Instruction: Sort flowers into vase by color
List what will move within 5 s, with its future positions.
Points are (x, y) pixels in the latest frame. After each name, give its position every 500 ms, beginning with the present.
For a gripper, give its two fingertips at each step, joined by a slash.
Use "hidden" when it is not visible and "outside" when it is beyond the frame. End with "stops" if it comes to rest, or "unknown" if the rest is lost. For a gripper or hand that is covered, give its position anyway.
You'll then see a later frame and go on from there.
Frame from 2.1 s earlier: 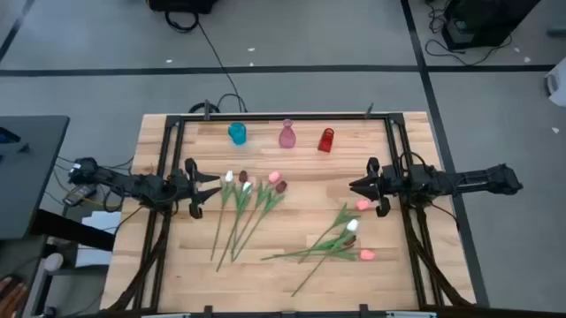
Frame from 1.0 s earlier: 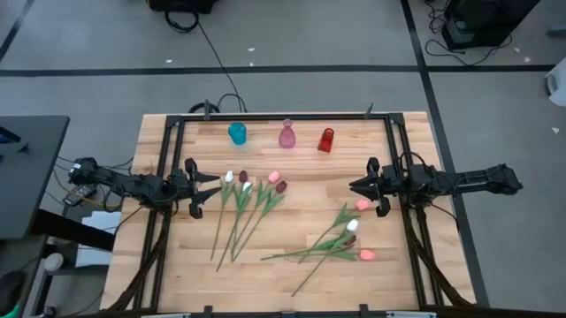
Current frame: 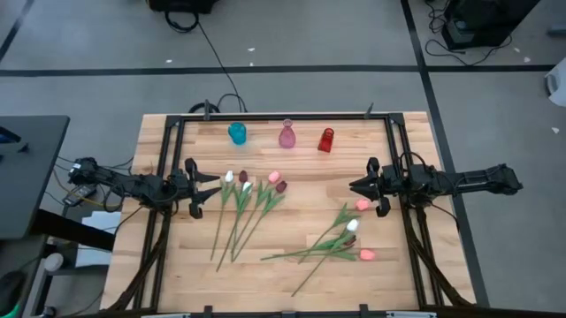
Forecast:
dark red tulip: (264, 212) (264, 212) (264, 212) (264, 212) (264, 212) (264, 212) (264, 212) (264, 212) (264, 212) (264, 212) (277, 195)
robot's left gripper: (220, 179)/(222, 189) (220, 179)/(222, 189) (220, 177)/(221, 187) (208, 165)/(207, 174) (209, 166)/(209, 175) (216, 161)/(218, 170) (240, 183)/(244, 191) (265, 200)/(269, 208) (260, 208)/(266, 215) (258, 213)/(263, 219) (268, 209)/(268, 210)
robot's right gripper: (350, 188)/(349, 184) (350, 188)/(349, 184) (350, 188)/(349, 184) (350, 188)/(349, 184) (350, 188)/(349, 184) (363, 175)/(362, 170) (353, 172)/(352, 168) (338, 174)/(338, 170) stops

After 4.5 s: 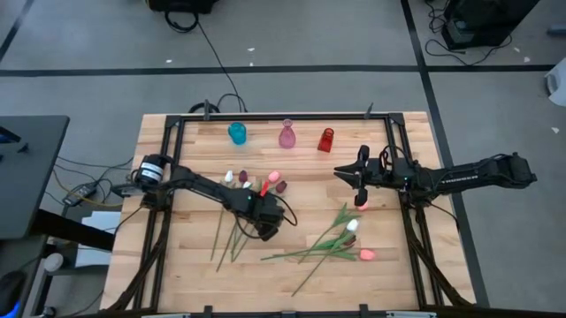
dark red tulip: (264, 212) (277, 195) (288, 174) (287, 133) (286, 99) (286, 90) (284, 94) (281, 107) (279, 115) stops
robot's left gripper: (258, 213)/(263, 219) (268, 209)/(268, 210) (290, 170)/(290, 170) (293, 127)/(293, 128) (288, 102)/(288, 103) (285, 92)/(285, 92) (290, 102)/(290, 102) (286, 113)/(291, 119) (269, 122)/(275, 133) (253, 161)/(259, 172) (254, 197)/(259, 205)

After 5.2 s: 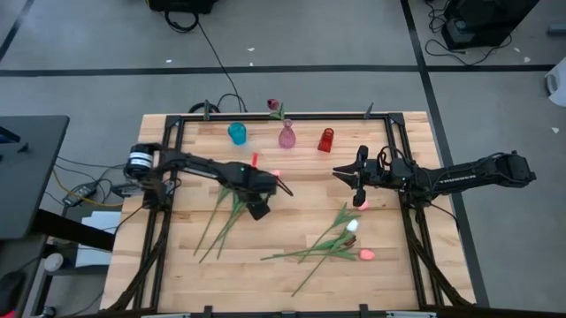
pink tulip: (251, 200) (252, 200) (283, 186) (277, 170) (261, 137) (245, 105) (234, 88) (235, 95) (239, 102) (242, 98) (243, 99)
robot's left gripper: (250, 196)/(255, 203) (251, 198)/(253, 201) (281, 187)/(281, 188) (274, 171)/(274, 171) (261, 146)/(261, 146) (245, 113)/(245, 113) (233, 96)/(233, 96) (239, 101)/(239, 102) (235, 109)/(239, 113) (224, 149)/(229, 155) (226, 207)/(230, 211)

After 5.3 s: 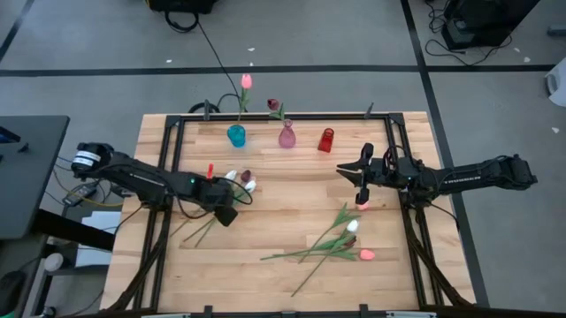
dark red tulip: (227, 202) (228, 203) (243, 198) (279, 173) (302, 134) (304, 104) (306, 98) (304, 104) (292, 117) stops
robot's left gripper: (222, 207)/(227, 211) (225, 204)/(229, 208) (235, 203)/(236, 204) (280, 183)/(280, 183) (300, 138)/(300, 139) (304, 111)/(305, 111) (302, 102)/(302, 102) (301, 109)/(302, 111) (286, 117)/(289, 121) (277, 135)/(281, 143) (244, 186)/(246, 194)

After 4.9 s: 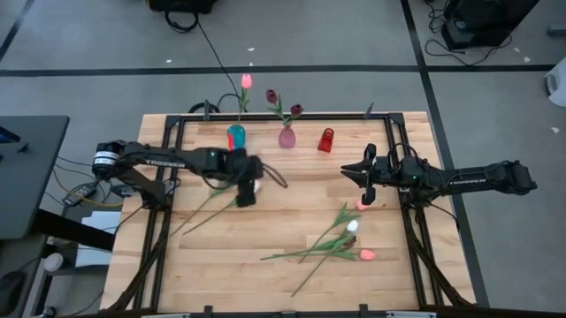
white tulip: (229, 206) (229, 206) (229, 205) (242, 200) (283, 164) (318, 138) (328, 126) (333, 116) (334, 109) (338, 130) (345, 130)
robot's left gripper: (252, 176)/(254, 185) (227, 201)/(231, 208) (227, 202)/(230, 209) (237, 202)/(237, 202) (287, 166)/(287, 166) (319, 141)/(319, 141) (331, 125)/(331, 125) (338, 115)/(338, 115) (336, 114)/(336, 114) (336, 122)/(341, 130) (331, 136)/(337, 145)
robot's right gripper: (341, 172)/(341, 167) (341, 171)/(341, 167) (341, 171)/(341, 167) (341, 171)/(341, 167) (337, 174)/(337, 169) (333, 163)/(335, 158) (342, 158)/(344, 153) (342, 161)/(344, 155) (342, 162)/(343, 156) (342, 162)/(343, 157) (345, 165)/(346, 159)

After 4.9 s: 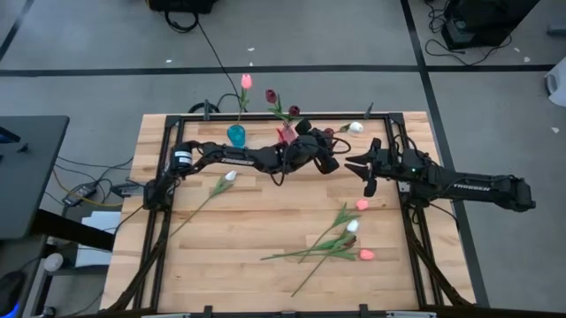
white tulip: (329, 253) (329, 253) (329, 253) (329, 253) (329, 252) (335, 242) (335, 228) (331, 187) (327, 142) (328, 110) (340, 104)
dark red tulip: (317, 248) (317, 248) (317, 248) (317, 248) (317, 247) (322, 237) (324, 230) stops
robot's left gripper: (330, 130)/(337, 140) (319, 195)/(322, 205) (321, 240)/(325, 251) (329, 252)/(332, 260) (327, 250)/(329, 258) (329, 243)/(329, 243) (325, 227)/(325, 228) (322, 187)/(322, 188) (322, 150)/(323, 150) (325, 117)/(325, 118) (339, 119)/(339, 119)

